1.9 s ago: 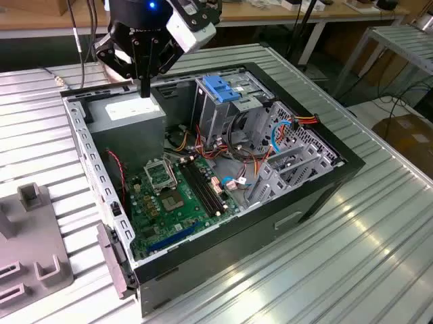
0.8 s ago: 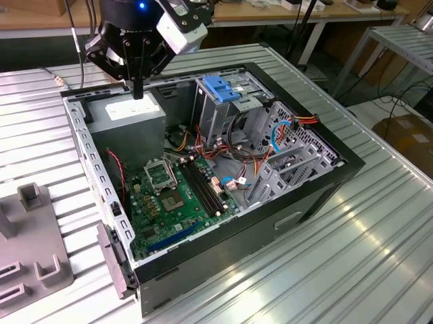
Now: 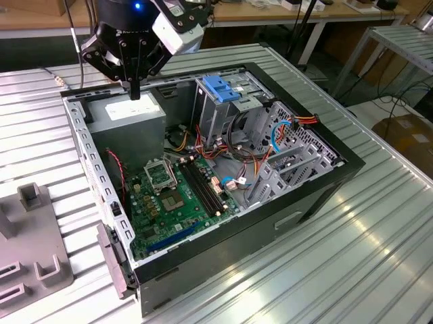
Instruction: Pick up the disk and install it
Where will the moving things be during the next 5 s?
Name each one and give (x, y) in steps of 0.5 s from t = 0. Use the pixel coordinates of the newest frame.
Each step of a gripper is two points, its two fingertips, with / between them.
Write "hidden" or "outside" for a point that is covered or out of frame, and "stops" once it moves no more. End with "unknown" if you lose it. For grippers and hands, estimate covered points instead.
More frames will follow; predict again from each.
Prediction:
gripper: (137, 99)/(137, 99) (136, 100)/(136, 100) (134, 100)/(134, 100) (133, 101)/(133, 101) (132, 101)/(132, 101) (130, 101)/(130, 102) (129, 102)/(129, 102) (127, 102)/(127, 102) (126, 103)/(126, 103) stops

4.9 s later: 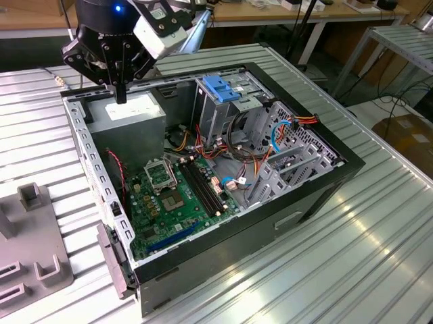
gripper: (124, 103)/(124, 103) (123, 104)/(123, 104) (121, 104)/(121, 104) (120, 104)/(120, 104) (118, 105)/(118, 105) (117, 105)/(116, 105) (115, 106)/(115, 106) (114, 106)/(114, 106) (113, 106)/(113, 106) stops

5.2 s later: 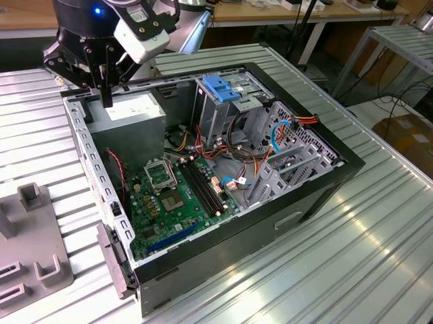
gripper: (110, 107)/(110, 107) (109, 108)/(109, 108) (108, 108)/(108, 108) (107, 108)/(107, 108) (105, 109)/(105, 109) (104, 109)/(103, 109) (101, 110)/(101, 110) (99, 110)/(99, 110) (97, 111)/(97, 111) (93, 112)/(93, 112) (89, 113)/(89, 113)

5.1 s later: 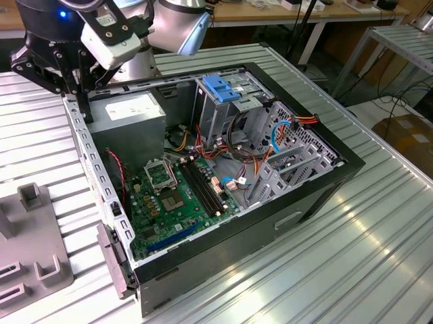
gripper: (89, 113)/(88, 113) (79, 114)/(79, 114) (69, 116)/(69, 116) (61, 118)/(61, 118) (53, 119)/(53, 119) (45, 121)/(44, 121) (34, 124)/(34, 124) (25, 126)/(24, 126) (15, 128)/(14, 128) (4, 131)/(4, 131) outside

